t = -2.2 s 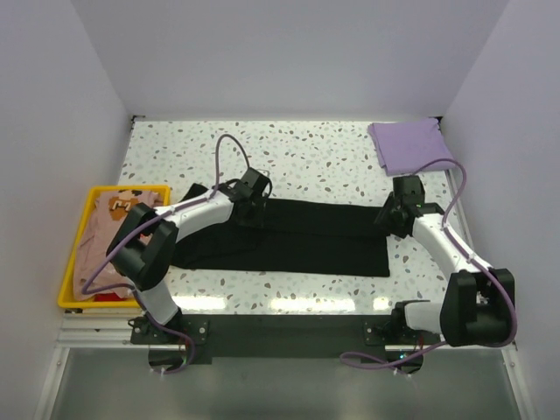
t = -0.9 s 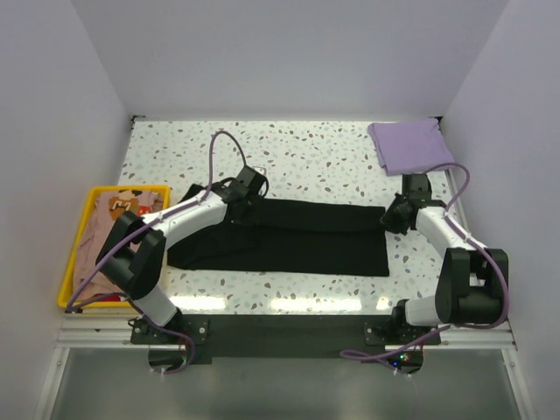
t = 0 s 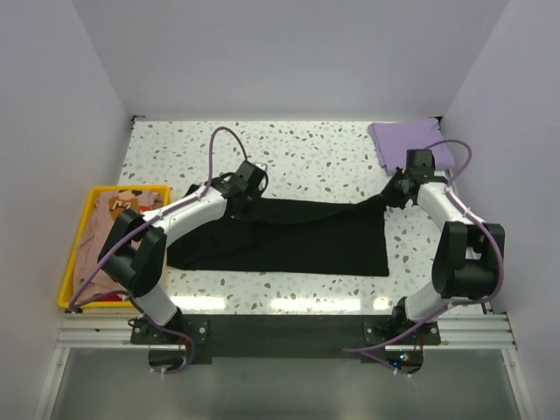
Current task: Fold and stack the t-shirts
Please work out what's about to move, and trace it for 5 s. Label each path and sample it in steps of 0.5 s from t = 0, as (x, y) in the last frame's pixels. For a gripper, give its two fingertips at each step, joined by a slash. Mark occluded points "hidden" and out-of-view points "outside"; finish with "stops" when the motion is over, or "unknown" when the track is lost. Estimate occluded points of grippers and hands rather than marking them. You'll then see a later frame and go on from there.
robot's left gripper: (251, 218)/(251, 218) (251, 217)/(251, 217) (251, 217)/(251, 217) (251, 218)/(251, 218) (249, 225)/(249, 225) (249, 225)/(249, 225) (244, 229)/(256, 233) (241, 208)/(247, 208) (237, 218)/(242, 217) (230, 216)/(240, 213) (210, 229)/(220, 222)
robot's right gripper: (378, 199)/(379, 200) (377, 199)/(377, 199) (376, 187)/(376, 188) (375, 207)/(376, 208) (377, 231)/(378, 232) (384, 233)/(384, 233) (382, 230)/(392, 239) (369, 216)/(380, 221) (370, 231)/(380, 236) (367, 216)/(381, 222) (346, 213)/(360, 215)

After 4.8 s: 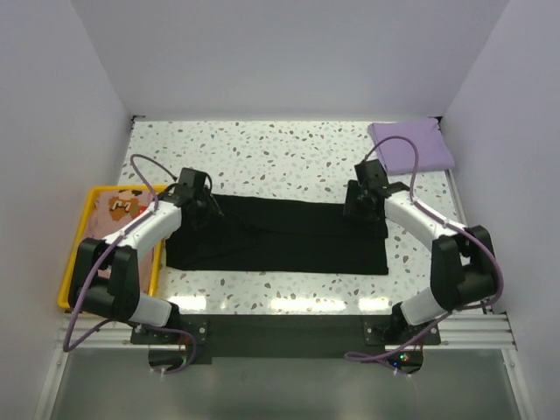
black t-shirt: (279, 235) (279, 227) (277, 215) (270, 217) (270, 217) (270, 217) (270, 217) (270, 217) (270, 217) (270, 218) (271, 222)
robot's left gripper: (210, 223)/(221, 217) (216, 212)/(225, 207) (243, 160)/(259, 155) (263, 141)/(279, 137) (234, 171)/(245, 164) (219, 225)/(230, 219) (224, 249)/(236, 245) (235, 288)/(246, 287) (240, 299)/(250, 298) (247, 302)/(247, 302) (243, 306)/(243, 306)
robot's right gripper: (347, 214)/(362, 216) (347, 222)/(361, 224) (300, 261)/(313, 265) (279, 248)/(295, 249) (300, 238)/(316, 238) (309, 254)/(325, 253) (315, 269)/(330, 268) (316, 290)/(327, 286) (316, 290)/(327, 287) (324, 292)/(325, 292) (328, 298)/(329, 298)

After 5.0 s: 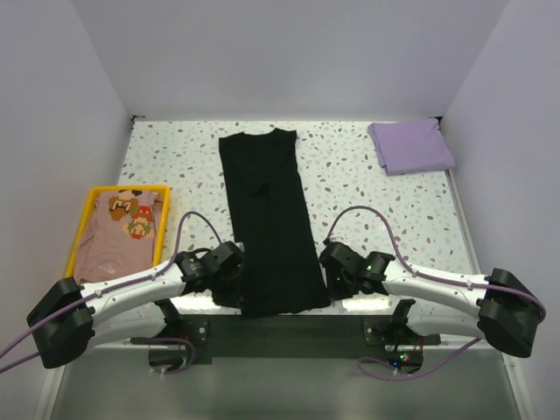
black t-shirt: (271, 222) (272, 225) (272, 225) (272, 225) (272, 225) (272, 225) (272, 225) (272, 222) (268, 203) (267, 195) (267, 190)
robot's left gripper: (243, 306)/(243, 306) (239, 311)/(245, 310) (237, 314)/(245, 312) (240, 317)/(247, 315) (240, 316)/(247, 313) (239, 316)/(249, 312) (245, 316)/(245, 315) (248, 304)/(248, 304) (251, 253)/(251, 253) (245, 220)/(245, 220) (241, 206)/(241, 206)
robot's right gripper: (328, 297)/(328, 297) (323, 301)/(335, 300) (321, 304)/(332, 304) (318, 306)/(326, 306) (320, 307)/(325, 307) (320, 307)/(325, 307) (321, 309)/(324, 309) (321, 300)/(321, 300) (303, 244)/(303, 244) (295, 208)/(295, 208) (299, 195)/(299, 195)

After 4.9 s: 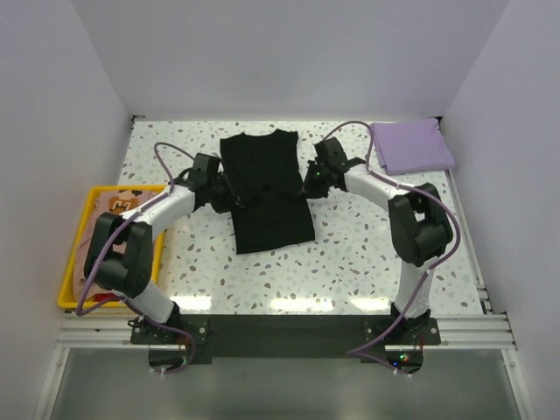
black t-shirt: (267, 191) (266, 188) (267, 185) (268, 185) (268, 185) (268, 185) (268, 185) (268, 185) (269, 187) (275, 199) (283, 218)
robot's left gripper: (242, 206)/(242, 206) (236, 201)/(236, 201) (230, 198)/(237, 193) (239, 191)/(241, 190) (253, 204)/(253, 204) (239, 191)/(239, 191) (238, 188)/(238, 188) (261, 197)/(262, 197) (264, 234)/(264, 234) (257, 255)/(257, 255) (246, 266)/(249, 265)
robot's right gripper: (299, 196)/(299, 196) (299, 189)/(299, 189) (301, 184)/(303, 185) (300, 176)/(309, 179) (289, 187)/(291, 187) (291, 182)/(293, 182) (296, 180)/(300, 181) (287, 201)/(292, 202) (292, 226)/(296, 227) (303, 246)/(306, 248) (320, 266)/(326, 268)

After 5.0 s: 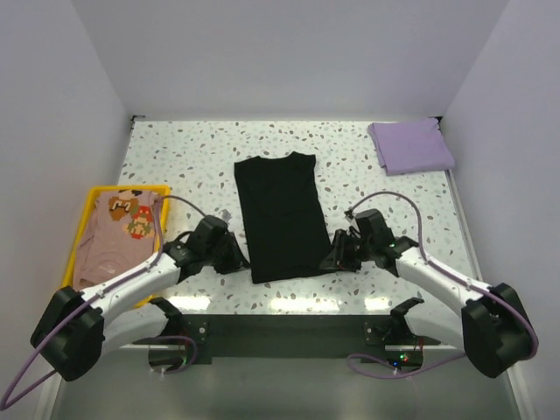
robot's left gripper: (246, 266)/(249, 265) (246, 183)/(253, 180) (253, 167)/(264, 164) (259, 171)/(267, 170) (263, 172)/(269, 171) (263, 174)/(269, 174) (267, 175)/(267, 175) (266, 172)/(266, 172) (261, 183)/(261, 183) (255, 182)/(255, 182) (249, 161)/(257, 159)
robot's right gripper: (320, 266)/(326, 268) (302, 167)/(310, 169) (298, 162)/(306, 164) (298, 163)/(307, 164) (298, 163)/(306, 164) (298, 163)/(306, 164) (298, 162)/(306, 164) (297, 162)/(306, 163) (294, 164)/(303, 166) (291, 163)/(300, 165) (294, 154)/(304, 157)

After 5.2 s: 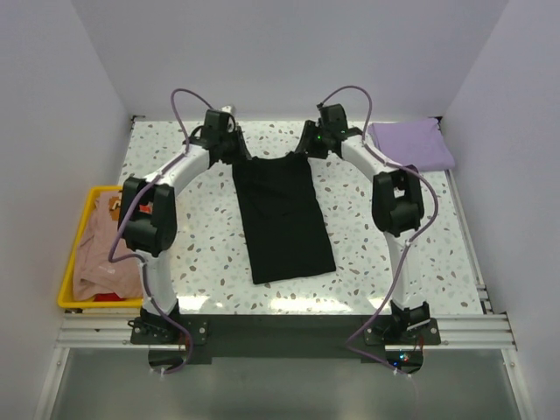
black t-shirt: (282, 218) (282, 218) (282, 218) (282, 218) (282, 218) (282, 218) (282, 218) (282, 224) (286, 232) (285, 216) (283, 204)
robot's left gripper: (245, 159)/(251, 157) (237, 167)/(237, 167) (235, 189)/(242, 186) (240, 249)/(252, 246) (241, 274)/(252, 271) (251, 281)/(262, 277) (257, 280)/(259, 280) (252, 285)/(252, 285) (253, 279)/(253, 279) (248, 231)/(248, 231) (248, 179)/(248, 179)
robot's right gripper: (296, 152)/(306, 155) (305, 174)/(315, 177) (310, 225)/(321, 227) (326, 246)/(338, 248) (329, 262)/(341, 264) (327, 265)/(336, 267) (327, 267)/(328, 268) (326, 274)/(326, 274) (334, 276)/(334, 276) (327, 232)/(327, 232) (314, 171)/(314, 171)

